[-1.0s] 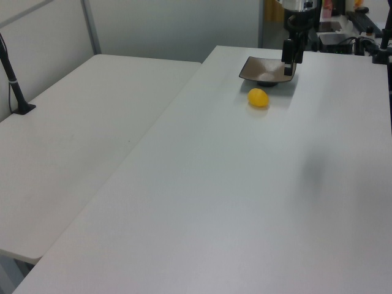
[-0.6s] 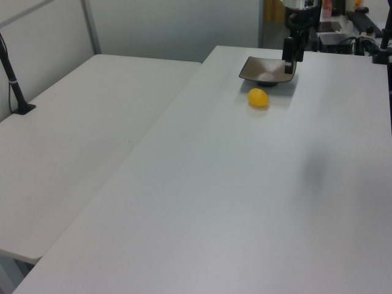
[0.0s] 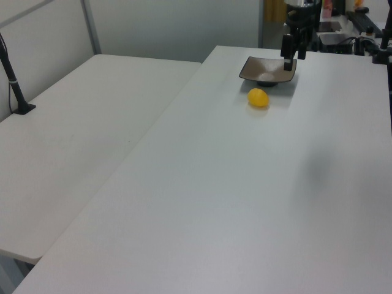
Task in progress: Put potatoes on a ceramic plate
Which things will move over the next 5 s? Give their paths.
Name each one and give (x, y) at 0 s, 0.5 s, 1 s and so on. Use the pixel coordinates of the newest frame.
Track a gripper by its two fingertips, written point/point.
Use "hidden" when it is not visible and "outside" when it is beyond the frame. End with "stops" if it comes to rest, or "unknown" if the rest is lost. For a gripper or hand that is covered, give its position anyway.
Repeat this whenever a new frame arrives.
yellow potato: (258, 98) (258, 98) (258, 98) (258, 98) (258, 98) (258, 98) (259, 98) (259, 98) (261, 97) (262, 83) (268, 65)
gripper: (301, 60)/(288, 71) (293, 51)/(273, 56) (287, 47)/(266, 50) (282, 58)/(261, 62) (278, 72)/(258, 77) (275, 78)/(256, 84) (274, 87)/(255, 94) (270, 94)/(251, 101) (266, 95)/(253, 101) (267, 83)/(254, 89) (274, 63)/(260, 68)

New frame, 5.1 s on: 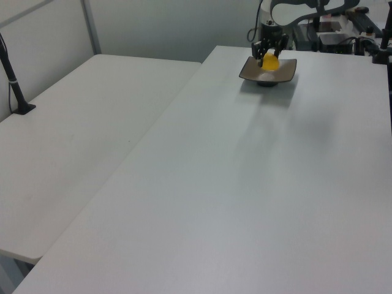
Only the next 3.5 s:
yellow potato: (269, 62) (273, 57) (271, 61) (266, 68) stops
gripper: (275, 61)/(262, 66) (280, 57)/(266, 61) (281, 57)/(265, 61) (283, 55)/(264, 61) (295, 55)/(277, 65) (308, 59)/(296, 73) (317, 64)/(308, 78) (304, 63)/(295, 75)

